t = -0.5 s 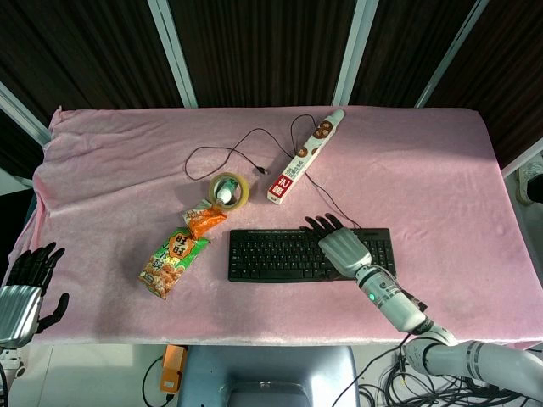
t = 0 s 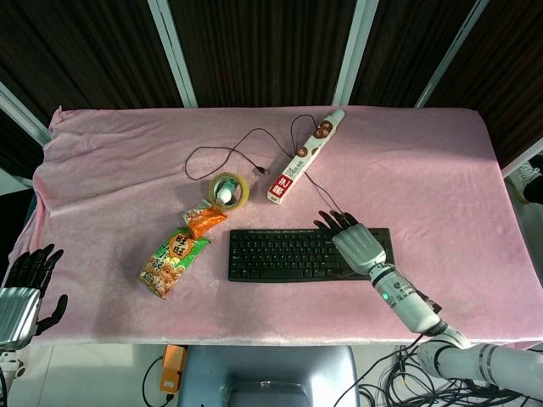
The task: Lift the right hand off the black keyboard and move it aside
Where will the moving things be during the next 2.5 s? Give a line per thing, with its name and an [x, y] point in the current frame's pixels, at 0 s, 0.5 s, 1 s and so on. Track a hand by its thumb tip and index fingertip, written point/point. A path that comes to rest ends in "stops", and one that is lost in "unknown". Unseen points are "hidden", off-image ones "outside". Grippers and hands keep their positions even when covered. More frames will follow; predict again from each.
right robot hand: [329, 271]/[315, 222] [355, 259]/[342, 226] [348, 263]/[342, 240] [342, 262]/[334, 242] [341, 263]/[331, 241] [343, 261]/[330, 230]

